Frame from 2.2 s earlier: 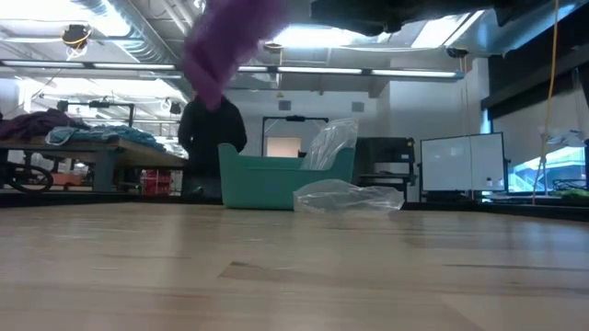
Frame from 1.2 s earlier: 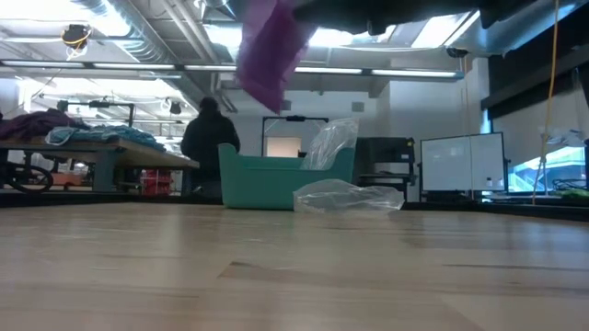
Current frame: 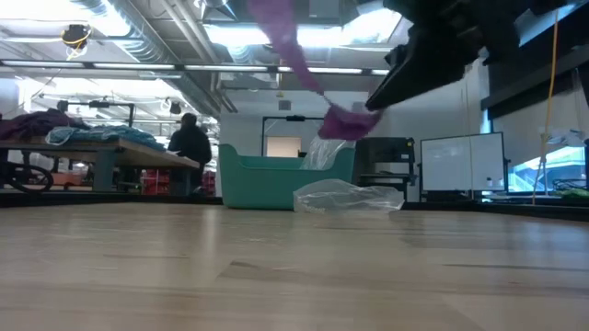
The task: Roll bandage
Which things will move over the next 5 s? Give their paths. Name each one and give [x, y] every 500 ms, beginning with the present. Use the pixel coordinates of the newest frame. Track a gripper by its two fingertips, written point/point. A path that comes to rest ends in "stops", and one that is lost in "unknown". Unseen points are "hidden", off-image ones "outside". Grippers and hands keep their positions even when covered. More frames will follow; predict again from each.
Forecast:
purple bandage: [311, 70] [275, 89] [239, 108] [225, 121] [238, 124] [239, 122] [237, 118] [236, 118] [235, 118] [297, 123] [393, 29]
robot's right gripper: [371, 104]/[366, 106] outside outside outside outside outside outside outside outside outside outside

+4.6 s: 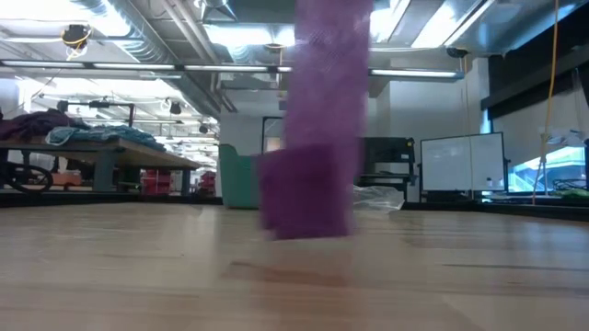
purple bandage: [318, 124] [412, 5] [289, 48] [299, 50] [309, 52] [314, 55] [311, 59] [307, 63] [306, 67] [308, 36] [297, 36]
robot's left gripper: outside outside outside outside outside [297, 20]/[298, 20] stops
robot's right gripper: outside outside outside outside outside outside/[273, 16] outside outside outside outside outside/[302, 6]

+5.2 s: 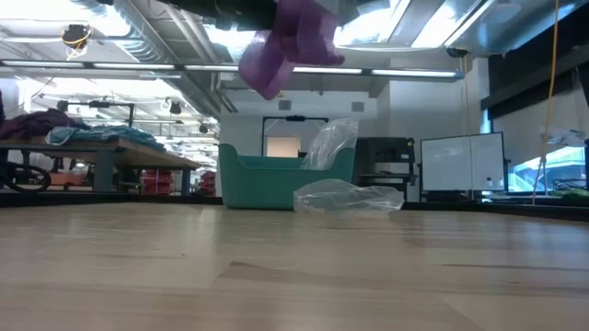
purple bandage: [290, 44] [286, 37] [285, 32] [281, 32] [297, 21] [321, 23] [346, 21] [359, 15] [291, 31] [236, 66] [270, 70]
robot's left gripper: [297, 25]/[297, 25] [295, 13]/[295, 12] [296, 8]/[296, 7] [295, 8]/[296, 8] [298, 13]/[298, 13] outside outside outside outside outside outside
robot's right gripper: outside outside/[351, 8] [337, 26]/[330, 49] [319, 26]/[317, 30] outside [338, 25]/[338, 25] [351, 29]/[350, 39] [389, 23]/[382, 45] [350, 28]/[350, 44] outside/[365, 2] outside

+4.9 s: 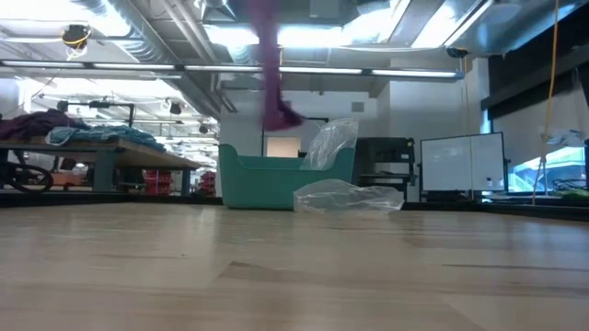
purple bandage: [274, 69] [252, 72] [260, 78] [266, 69] [317, 66] [313, 63] [292, 58] [275, 32] [260, 45] [275, 50] [297, 50]

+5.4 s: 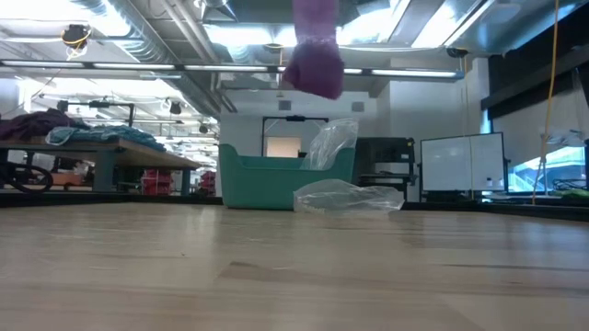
purple bandage: [315, 51] [314, 48] [307, 49] [326, 22] hidden hidden hidden hidden hidden [317, 42] [317, 42]
robot's left gripper: outside outside outside outside outside outside outside outside [313, 63]/[314, 62] stops
robot's right gripper: outside outside outside outside outside outside outside [291, 4]/[291, 19] [294, 44]/[298, 63] [307, 53]/[310, 66] [315, 25]/[310, 52]

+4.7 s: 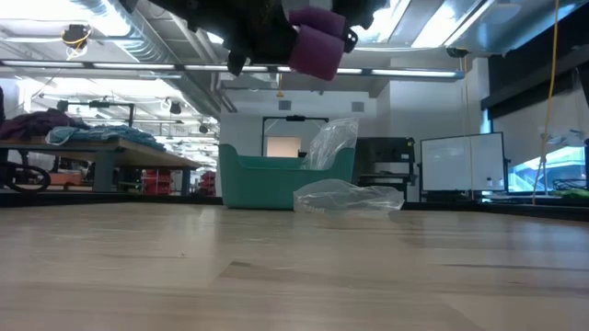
purple bandage: [317, 42] [317, 41] [317, 41] [317, 41] [312, 48] [304, 59] [296, 69] [322, 44] [333, 12] [337, 31] [326, 29]
robot's left gripper: [314, 62]/[315, 61] [314, 61]/[315, 60] [314, 61]/[315, 61] [314, 61]/[315, 60] [315, 53]/[316, 53] outside outside outside outside outside outside
robot's right gripper: [319, 47]/[315, 66] [321, 44]/[321, 61] [343, 24]/[336, 49] [327, 5]/[317, 20] [319, 30]/[317, 30] [334, 43]/[334, 43] [336, 78]/[334, 83] [373, 28]/[362, 50] outside/[351, 10] outside/[336, 9] outside

